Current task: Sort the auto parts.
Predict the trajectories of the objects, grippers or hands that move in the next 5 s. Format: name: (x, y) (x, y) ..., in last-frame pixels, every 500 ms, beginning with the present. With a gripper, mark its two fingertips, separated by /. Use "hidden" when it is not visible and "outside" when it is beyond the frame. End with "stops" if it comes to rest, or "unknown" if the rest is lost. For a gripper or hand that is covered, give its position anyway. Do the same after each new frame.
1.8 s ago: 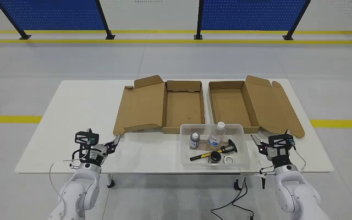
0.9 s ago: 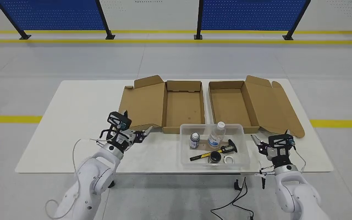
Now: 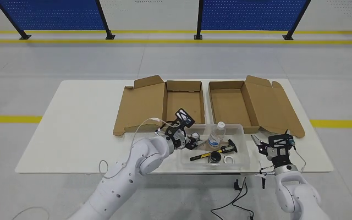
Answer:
small purple spray can: (194, 141) (194, 141) (194, 141) (195, 141) (195, 141) (195, 140) (193, 136) (187, 139) (185, 142) (185, 140) (189, 121)
robot's left gripper: (184, 120)/(206, 143) (190, 127)/(209, 148) (189, 125)/(208, 145) (191, 129)/(207, 146) (196, 133)/(204, 142) (194, 129)/(203, 138) (194, 125)/(203, 136) (187, 124)/(196, 136) (184, 132)/(192, 145) (186, 128)/(194, 141) (191, 107)/(201, 119)

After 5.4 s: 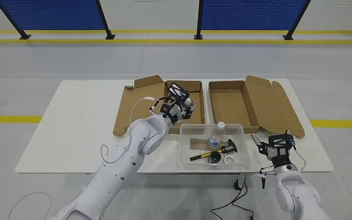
small purple spray can: (188, 108) (181, 109) (175, 114) (173, 115) hidden (173, 115) stops
robot's left gripper: (186, 96)/(197, 105) (176, 98)/(186, 105) (173, 103)/(183, 109) (168, 100)/(188, 113) (177, 89)/(200, 106) (188, 111)/(208, 137) (199, 123)/(217, 153) (208, 114)/(229, 141) (209, 112)/(230, 136) (213, 115)/(224, 127) (216, 118)/(223, 125)

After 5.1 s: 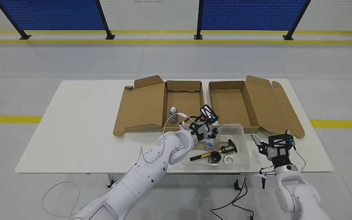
clear plastic bottle: (212, 136) (209, 132) (205, 127) (199, 134) (200, 135) (207, 124) (207, 113) (203, 108) (199, 109) (197, 112) (195, 114)
robot's left gripper: (216, 118)/(223, 125) (216, 113)/(221, 120) (211, 105)/(217, 113) (205, 115)/(210, 124) (206, 115)/(211, 123) (214, 104)/(220, 112) (215, 93)/(221, 100) (206, 86)/(212, 92) (202, 92)/(208, 97) (201, 94)/(206, 99) (193, 91)/(211, 106)

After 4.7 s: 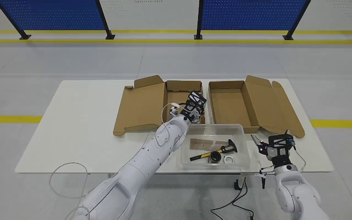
jar with black lid: (215, 158) (215, 158) (215, 158) (215, 158) (215, 158) (215, 158) (215, 158) (213, 158) (212, 157) (212, 154) (209, 145)
robot's left gripper: (200, 94)/(206, 100) (193, 85)/(216, 105) (193, 90)/(215, 113) (191, 117)/(210, 145) (198, 132)/(216, 159) (203, 134)/(222, 158) (207, 141)/(217, 154) (206, 145)/(216, 158) (207, 148)/(213, 157) (209, 150)/(210, 151) (208, 142)/(209, 143)

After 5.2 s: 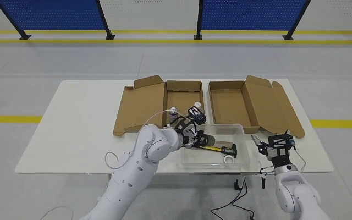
small purple spray can: (173, 115) (173, 115) (173, 115) (173, 115) (173, 115) (173, 115) (173, 115) (173, 115) (174, 112) (175, 110) (179, 106)
jar with black lid: (207, 140) (193, 135) (189, 126) (185, 118) (177, 115) (172, 118) stops
robot's left gripper: (203, 136)/(204, 137) (188, 130)/(189, 131) (185, 132)/(186, 133) (181, 113)/(182, 114) (173, 111)/(174, 112) (168, 115)/(169, 115) (167, 118)/(168, 118) (166, 118)/(167, 118) (167, 118)/(168, 118) (167, 118)/(168, 119) (166, 115)/(172, 119)

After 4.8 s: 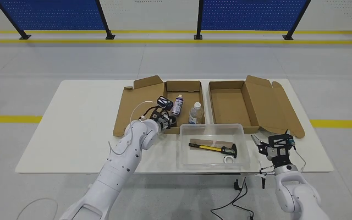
small purple spray can: (178, 106) (182, 106) (186, 106) (193, 107) (196, 108) stops
robot's left gripper: (164, 116)/(172, 121) (164, 107)/(182, 120) (153, 101)/(180, 121) (128, 112)/(158, 126) stops
robot's right gripper: (251, 134)/(287, 130) (251, 134)/(287, 130) (251, 134)/(287, 130) (251, 134)/(287, 130) (249, 130)/(285, 125) (225, 120)/(258, 103) (211, 144)/(231, 119) (216, 148)/(234, 123) (219, 145)/(237, 118) (223, 150)/(240, 123) (222, 157)/(233, 134)

